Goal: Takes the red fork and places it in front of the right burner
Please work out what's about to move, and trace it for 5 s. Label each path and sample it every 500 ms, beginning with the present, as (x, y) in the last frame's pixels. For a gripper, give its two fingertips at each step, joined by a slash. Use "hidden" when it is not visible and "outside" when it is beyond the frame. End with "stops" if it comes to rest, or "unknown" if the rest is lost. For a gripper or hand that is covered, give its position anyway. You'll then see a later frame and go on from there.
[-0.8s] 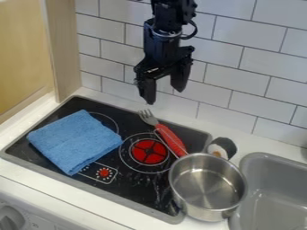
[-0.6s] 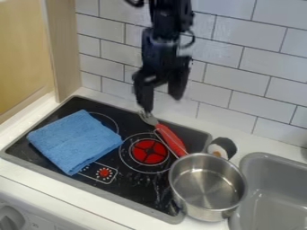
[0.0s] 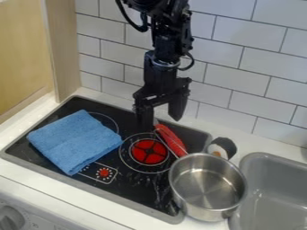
fork with red handle: (165, 133) (165, 133) (169, 131) (170, 129) (170, 129) (176, 115) (177, 104) (169, 100) (151, 122) (137, 143) (132, 157)
black robot gripper: (148, 132)/(177, 121) (151, 134)/(176, 127) (159, 129)/(171, 125) (160, 128)/(171, 123) (161, 130)/(171, 123) (167, 119)/(177, 110) (168, 109)/(177, 99) (158, 107)/(168, 97) (139, 128)/(150, 118) (124, 147)/(136, 137) (119, 162)/(131, 152)

